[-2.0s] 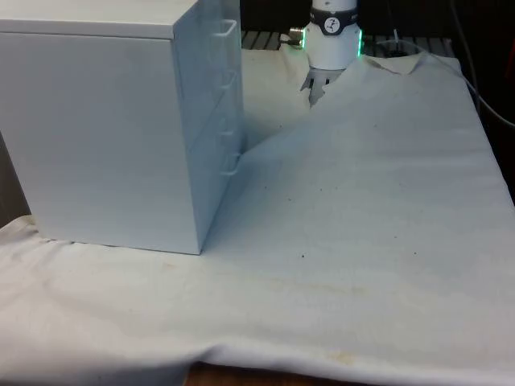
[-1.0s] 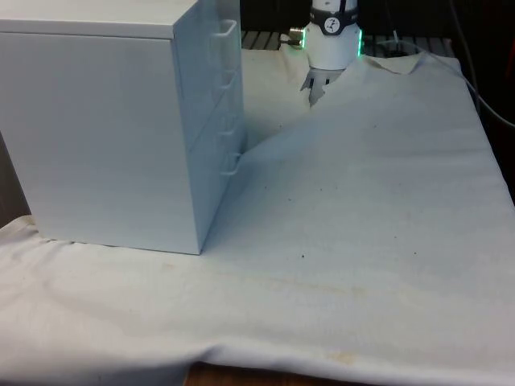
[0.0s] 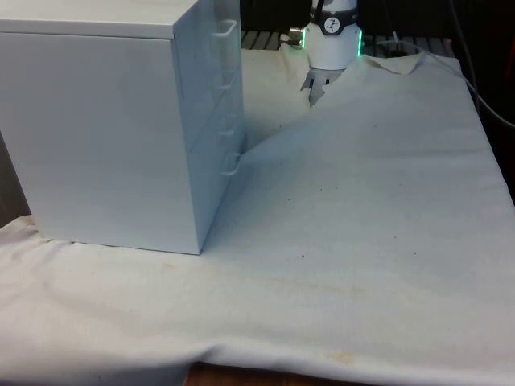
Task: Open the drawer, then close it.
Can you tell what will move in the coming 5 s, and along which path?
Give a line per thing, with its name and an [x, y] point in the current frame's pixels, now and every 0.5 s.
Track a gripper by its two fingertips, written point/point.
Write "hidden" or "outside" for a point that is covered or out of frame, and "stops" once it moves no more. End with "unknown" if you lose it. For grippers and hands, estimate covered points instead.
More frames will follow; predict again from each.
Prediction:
white drawer with handle: [148, 32] [148, 32] [148, 32] [148, 32] [148, 32] [148, 32] [149, 33] [152, 32] [162, 30] [181, 30] [203, 32]
black two-finger gripper: [253, 0]/[316, 22] [244, 1]/[307, 25] [234, 4]/[295, 33] [226, 11]/[284, 44] [224, 23]/[278, 56] [225, 32]/[259, 59] [228, 33]/[240, 50] [231, 32]/[235, 46] [241, 27]/[244, 40] [260, 25]/[262, 38] [282, 29]/[284, 42]

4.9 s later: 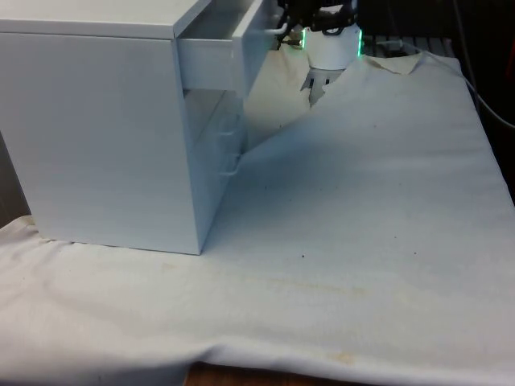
white drawer with handle: [199, 31] [221, 37] [244, 42] [261, 44] [264, 46] [258, 57] [255, 64] stops
black two-finger gripper: [278, 27]/[279, 40] [300, 37]/[302, 49] [323, 46]/[325, 58] [340, 49]/[343, 61] [343, 49]/[349, 60] [338, 34]/[362, 68] [338, 27]/[378, 75] [362, 31]/[400, 83] [364, 50]/[401, 101] [359, 59]/[396, 107] [358, 60]/[395, 108]

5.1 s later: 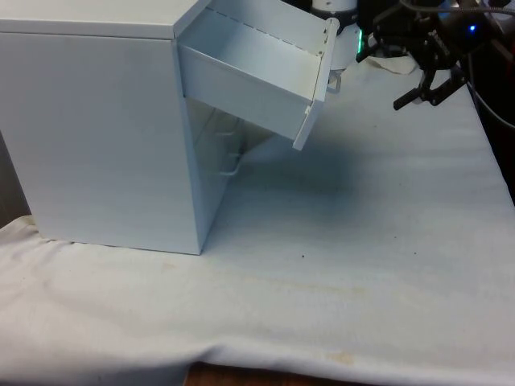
white drawer with handle: [255, 64] [255, 64] [255, 64] [254, 63] [246, 57] [227, 46] [204, 37] [178, 34] [153, 31] [154, 32] [171, 35]
black two-finger gripper: [358, 60]/[395, 108] [357, 69]/[386, 105] [360, 85]/[366, 92] [335, 76]/[338, 82] [321, 60]/[322, 68] [297, 43]/[300, 49] [273, 28]/[276, 34] [245, 23]/[248, 30] [224, 23]/[228, 29] [232, 19]/[236, 26] [246, 21]/[250, 28]

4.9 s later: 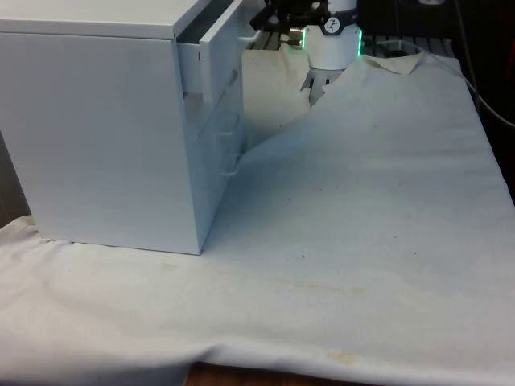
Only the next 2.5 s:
white drawer with handle: [173, 35] [162, 33] [156, 33] [150, 32] stops
black two-finger gripper: [250, 23]/[254, 29] [230, 15]/[234, 22] [243, 16]/[247, 23] [255, 17]/[259, 24] [271, 19]/[278, 30] [265, 18]/[290, 37]

